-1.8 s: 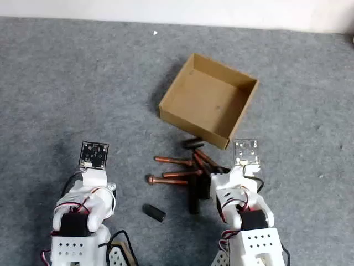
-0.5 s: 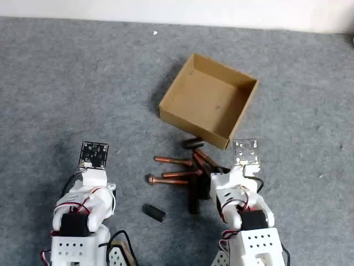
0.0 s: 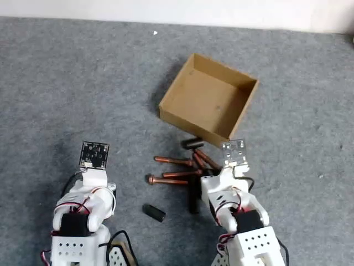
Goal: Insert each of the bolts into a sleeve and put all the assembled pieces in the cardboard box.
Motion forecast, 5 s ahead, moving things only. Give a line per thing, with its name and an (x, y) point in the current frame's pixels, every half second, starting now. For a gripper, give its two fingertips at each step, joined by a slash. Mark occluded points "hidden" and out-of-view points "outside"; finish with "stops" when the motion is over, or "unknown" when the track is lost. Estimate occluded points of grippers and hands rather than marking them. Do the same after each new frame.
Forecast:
black sleeve: (204, 188) (204, 188) (204, 188) hidden hidden hidden (234, 162) (247, 159) (250, 158) (250, 158) (245, 157)
left gripper: (101, 182)/(108, 183) (95, 179)/(102, 180) (90, 176)/(96, 177) (90, 176)/(96, 177) (91, 176)/(97, 177) (95, 173)/(103, 176) (117, 162)/(127, 171) (152, 154)/(161, 168) (171, 154)/(177, 169) (177, 155)/(181, 166) (175, 151)/(179, 157)
right gripper: (212, 172)/(220, 171) (210, 176)/(223, 173) (208, 180)/(227, 175) (199, 188)/(217, 183) (198, 188)/(213, 185) (208, 179)/(220, 177) (229, 164)/(241, 165) (241, 160)/(253, 163) (244, 159)/(256, 162) (244, 159)/(256, 162) (239, 158)/(251, 161)

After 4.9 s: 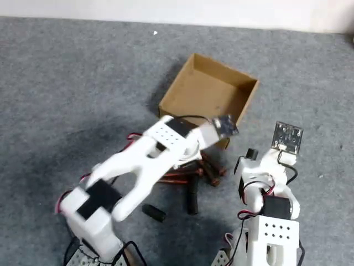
copper bolt: hidden hidden hidden (134, 108) (147, 113) (160, 119) (164, 120) (161, 117) (154, 114) (168, 129) (173, 137)
black sleeve: (250, 158) (227, 152) (203, 146) (180, 141) (177, 142) (174, 143) (173, 143) (171, 142) (170, 140) (174, 142) (175, 143)
left gripper: (179, 155)/(183, 161) (160, 136)/(166, 138) (142, 116)/(149, 115) (123, 97)/(133, 93) (136, 101)/(147, 98) (150, 106)/(161, 104) (153, 106)/(164, 104) (149, 103)/(160, 101) (142, 101)/(153, 98) (160, 115)/(171, 115) (162, 128)/(182, 135)
right gripper: (244, 159)/(256, 162) (220, 154)/(232, 155) (196, 149)/(209, 148) (173, 145)/(185, 140) (169, 146)/(182, 139) (166, 147)/(179, 137) (164, 147)/(177, 136) (163, 146)/(176, 136) (163, 143)/(175, 136) (166, 147)/(177, 135) (168, 144)/(179, 135)

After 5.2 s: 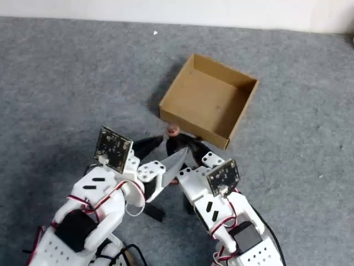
copper bolt: (175, 142) (195, 143) (210, 137) (212, 93) hidden hidden (231, 122) (231, 122) (231, 122) hidden (231, 122)
black sleeve: (176, 143) (195, 144) (210, 137) (212, 93) hidden hidden (233, 116) (233, 116) (233, 116) hidden (233, 116)
black sleeve: hidden (192, 185) (192, 185) (192, 185) (192, 185) (192, 185) (192, 185) hidden hidden hidden (249, 154)
left gripper: (163, 137)/(188, 147) (126, 126)/(143, 135) (104, 157)/(115, 158) (106, 161)/(115, 162) (106, 161)/(115, 162) (106, 161)/(115, 162) (106, 161)/(115, 162) (106, 161)/(115, 162) (107, 161)/(115, 163) (106, 161)/(115, 162) (130, 156)/(141, 162)
right gripper: (169, 142)/(181, 135) (187, 144)/(200, 139) (204, 142)/(216, 138) (207, 97)/(219, 94) (220, 117)/(235, 113) (210, 122)/(226, 115) (193, 166)/(210, 161) (186, 187)/(201, 181) (192, 179)/(205, 175) (211, 168)/(223, 166) (235, 157)/(246, 161)

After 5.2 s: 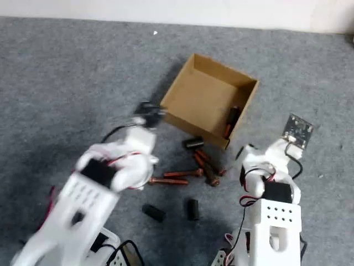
copper bolt: (183, 173) (183, 173) (183, 173) (175, 157) (168, 141) (161, 130) (157, 127) (155, 125) (160, 127) (164, 128) (165, 132)
copper bolt: (168, 181) (168, 181) (168, 182) (168, 188) (168, 195) (168, 198) stops
black sleeve: (249, 154) (267, 149) (268, 149) (256, 145) (245, 141) (226, 139) (195, 140) (171, 141) stops
left gripper: (139, 154)/(151, 162) (165, 160)/(175, 172) (179, 168)/(186, 181) (170, 152)/(179, 160) (162, 136)/(171, 139) (154, 124)/(165, 125) (147, 121)/(159, 119) (143, 118)/(156, 115) (149, 118)/(162, 116) (154, 119)/(167, 117) (156, 122)/(168, 121)
right gripper: (244, 153)/(255, 158) (261, 147)/(271, 156) (262, 147)/(272, 155) (250, 144)/(261, 149) (238, 141)/(250, 142) (219, 140)/(232, 138) (188, 142)/(201, 137) (164, 143)/(176, 136) (164, 145)/(176, 137) stops

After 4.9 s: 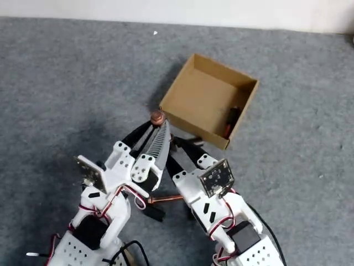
copper bolt: (165, 131) (168, 137) (173, 142) (187, 146) (204, 145) (211, 134) (219, 124) (223, 117) stops
black sleeve: (172, 142) (171, 143) (174, 143) (187, 146) (201, 149) hidden hidden hidden hidden hidden (223, 116)
left gripper: (155, 121)/(167, 119) (159, 128)/(171, 128) (149, 129)/(166, 132) (122, 126)/(133, 127) (104, 133)/(107, 133) (101, 135)/(104, 135) (98, 136)/(101, 137) stops
right gripper: (165, 146)/(175, 137) (164, 147)/(175, 138) (167, 144)/(179, 137) (180, 145)/(193, 139) (197, 144)/(210, 138) (202, 128)/(217, 123) (208, 112)/(224, 108) (208, 116)/(225, 112) (199, 151)/(215, 145) (190, 186)/(205, 178) (187, 204)/(201, 196)

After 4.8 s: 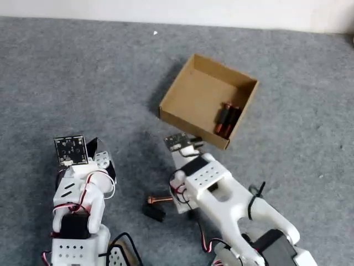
black sleeve: (192, 209) hidden hidden (200, 195) hidden hidden (232, 155) (266, 148) (291, 148) (304, 152) (311, 155)
left gripper: (97, 137)/(100, 139) (97, 137)/(100, 139) (97, 137)/(100, 139) (97, 137)/(100, 139) (97, 137)/(100, 139) (97, 137)/(100, 139) (114, 138)/(120, 146) (139, 151)/(143, 164) (156, 158)/(158, 175) (174, 158)/(175, 177) (192, 157)/(192, 175)
right gripper: (185, 207)/(200, 198) (189, 201)/(203, 193) (193, 196)/(207, 188) (192, 198)/(208, 191) (193, 198)/(205, 192) (195, 198)/(206, 193) (221, 164)/(233, 161) (260, 148)/(272, 152) (285, 147)/(295, 153) (299, 149)/(308, 157) (306, 151)/(315, 160)

